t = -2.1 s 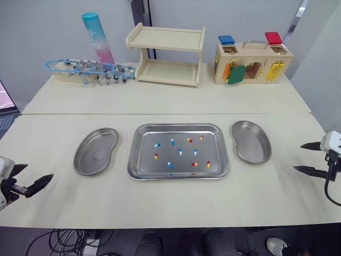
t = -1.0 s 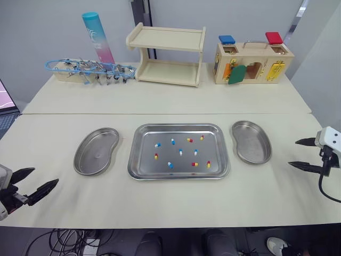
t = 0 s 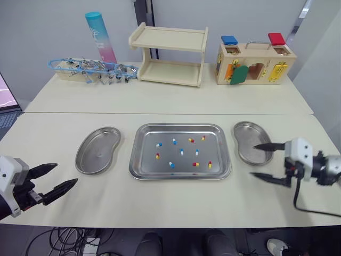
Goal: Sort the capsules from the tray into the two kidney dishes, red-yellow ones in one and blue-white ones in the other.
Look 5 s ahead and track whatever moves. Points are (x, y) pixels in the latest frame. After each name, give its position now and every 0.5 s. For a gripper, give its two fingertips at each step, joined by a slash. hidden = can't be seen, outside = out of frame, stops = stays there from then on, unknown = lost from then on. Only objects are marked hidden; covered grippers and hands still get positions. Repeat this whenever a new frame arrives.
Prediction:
left gripper: (58, 164)/(78, 179) (87, 155)/(103, 173) (139, 141)/(146, 161) (158, 147)/(160, 161) (163, 149)/(164, 163) (163, 149)/(164, 164) (161, 150)/(161, 164) (160, 152)/(161, 162) (160, 154)/(161, 159) (158, 153)/(159, 157) (152, 147)/(153, 153)
right gripper: (253, 147)/(250, 173) (216, 164)/(209, 192) (208, 168)/(200, 195) (208, 172)/(199, 199) (207, 173)/(198, 200) (207, 172)/(198, 199) (206, 170)/(197, 197) (206, 169)/(197, 196) (205, 168)/(196, 196) (204, 168)/(195, 195) (203, 167)/(194, 194)

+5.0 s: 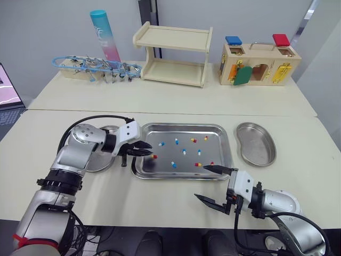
red-yellow capsule: (154, 156) (153, 157) hidden hidden hidden (101, 167) (100, 168) (103, 167) stops
left gripper: (152, 147)/(153, 153) (155, 154)/(155, 163) (156, 156)/(156, 159) (144, 147)/(144, 150) (100, 144)/(102, 148) (86, 136)/(99, 149) (65, 141)/(84, 154) (36, 168)/(63, 175) (41, 184)/(68, 191) (86, 182)/(106, 197) (115, 175)/(131, 194)
right gripper: (203, 167)/(194, 194) (202, 167)/(194, 194) (203, 167)/(194, 194) (200, 165)/(191, 193) (190, 162)/(184, 193) (188, 161)/(182, 192) (194, 159)/(189, 190) (231, 157)/(224, 184) (285, 162)/(275, 183) (289, 162)/(278, 182) (259, 146)/(253, 171)

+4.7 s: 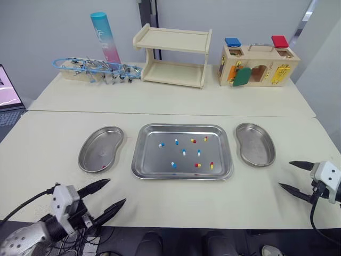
blue-white capsule: (160, 145) (160, 145) (160, 145) (158, 145) (157, 146) (154, 145) (167, 143) (210, 144) (262, 148) (262, 156) (263, 163)
left gripper: (110, 179)/(126, 199) (119, 172)/(134, 190) (124, 174)/(138, 194) (124, 170)/(140, 190) (125, 166)/(141, 185) (126, 163)/(143, 182) (134, 165)/(149, 186) (150, 166)/(162, 193) (163, 165)/(171, 195) (114, 160)/(131, 181) (65, 162)/(88, 175)
right gripper: (289, 163)/(278, 183) (239, 135)/(235, 163) (172, 139)/(172, 152) (165, 141)/(165, 151) (159, 143)/(159, 150) (154, 143)/(154, 148) (167, 141)/(167, 145) (210, 142)/(209, 145) (261, 147)/(261, 149) (275, 150)/(270, 162) (289, 155)/(281, 175)

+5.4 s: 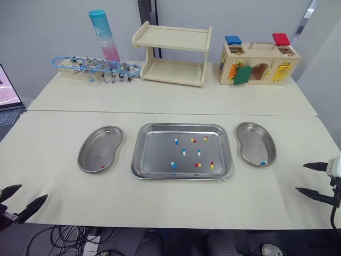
blue-white capsule: (173, 165) (173, 165) (173, 165) (173, 165) (173, 165) (173, 165) (175, 163) (189, 157) (247, 149) (253, 151) (252, 151)
left gripper: (22, 185)/(48, 195) (80, 179)/(99, 195) (129, 173)/(143, 195) (141, 170)/(154, 192) (140, 169)/(154, 192) (142, 168)/(156, 190) (147, 166)/(159, 190) (160, 166)/(170, 196) (168, 161)/(177, 192) (166, 164)/(175, 194) (116, 167)/(131, 190)
right gripper: (303, 165)/(295, 188) (295, 169)/(288, 192) (276, 168)/(271, 193) (219, 155)/(216, 180) (179, 158)/(177, 167) (175, 161)/(174, 167) (174, 161)/(174, 165) (188, 155)/(188, 159) (246, 148)/(246, 150) (265, 140)/(253, 150) (280, 146)/(267, 161)

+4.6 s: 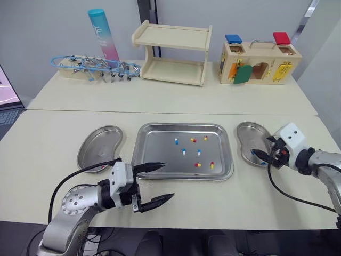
blue-white capsule: (175, 141) (175, 141) (175, 141) (175, 141) (175, 141) (175, 141) hidden hidden (182, 142) (203, 142) (223, 142)
left gripper: (166, 164)/(175, 194) (104, 168)/(120, 189) (41, 172)/(66, 184) (55, 172)/(79, 184) (120, 169)/(138, 188) (134, 169)/(151, 189) (138, 167)/(155, 186) (141, 164)/(158, 183) (145, 165)/(161, 186) (153, 170)/(167, 195) (162, 175)/(172, 205)
right gripper: (266, 138)/(251, 150) (283, 147)/(270, 164) (299, 157)/(289, 177) (300, 158)/(292, 180) (289, 152)/(283, 177) (228, 140)/(220, 162) (191, 139)/(187, 154) (173, 139)/(172, 149) (180, 137)/(179, 146) (201, 139)/(201, 145) (222, 141)/(222, 144)

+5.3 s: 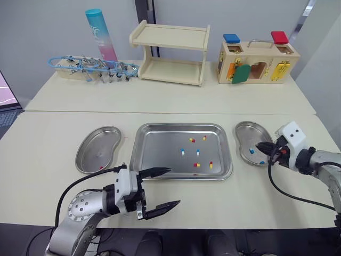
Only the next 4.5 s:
blue-white capsule: (257, 145) (256, 155) (256, 155) (256, 155) (256, 155) hidden hidden hidden (256, 155) (256, 155)
left gripper: (172, 170)/(181, 201) (172, 167)/(182, 198) (119, 159)/(135, 178) (32, 173)/(57, 182) (35, 172)/(59, 184) (83, 167)/(102, 185) (142, 165)/(154, 189) (145, 169)/(157, 193) (147, 169)/(159, 194) (149, 168)/(161, 192)
right gripper: (256, 144)/(256, 146) (269, 141)/(256, 149) (277, 143)/(263, 163) (296, 159)/(287, 181) (297, 165)/(290, 187) (268, 160)/(261, 184) (221, 150)/(215, 177) (194, 150)/(189, 162) (185, 149)/(182, 158) (182, 150)/(181, 155)

